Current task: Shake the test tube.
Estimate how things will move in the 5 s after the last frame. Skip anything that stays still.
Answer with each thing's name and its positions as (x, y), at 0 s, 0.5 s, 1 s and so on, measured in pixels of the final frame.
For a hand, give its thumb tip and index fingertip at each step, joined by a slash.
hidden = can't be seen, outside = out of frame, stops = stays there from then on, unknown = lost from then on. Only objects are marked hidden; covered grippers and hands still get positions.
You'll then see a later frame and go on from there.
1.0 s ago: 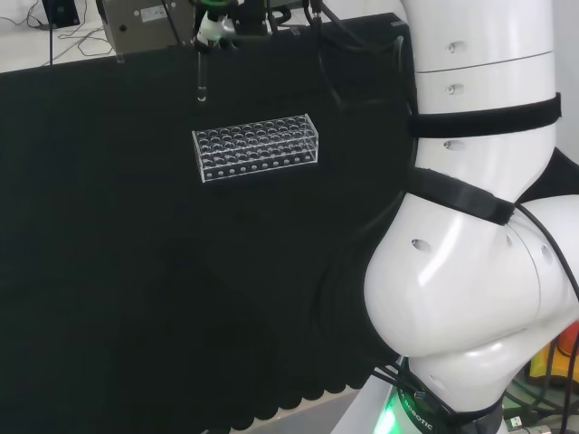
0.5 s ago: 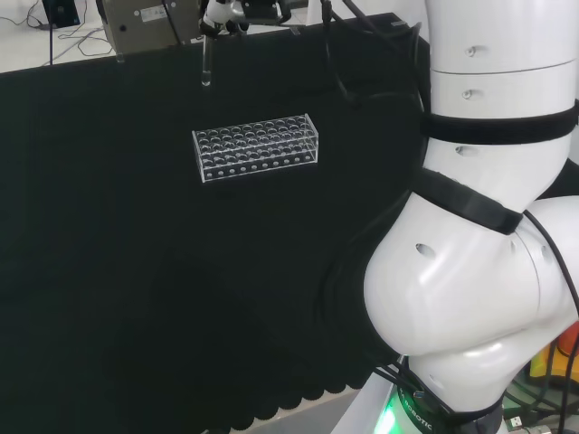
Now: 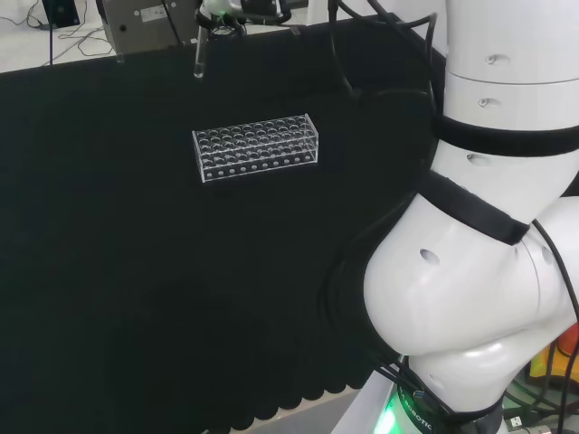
clear test tube: (203, 45) (172, 42) (210, 39) (272, 29) (339, 17) (296, 18) (225, 23) (177, 27) (162, 31) (240, 34) (313, 24)
five-fingered robot hand: (204, 23)/(209, 18) (174, 17)/(179, 13) (211, 15)/(215, 10) outside outside outside outside (178, 4)/(183, 1) (163, 7)/(168, 3) (239, 13)/(243, 8) (310, 4)/(315, 0)

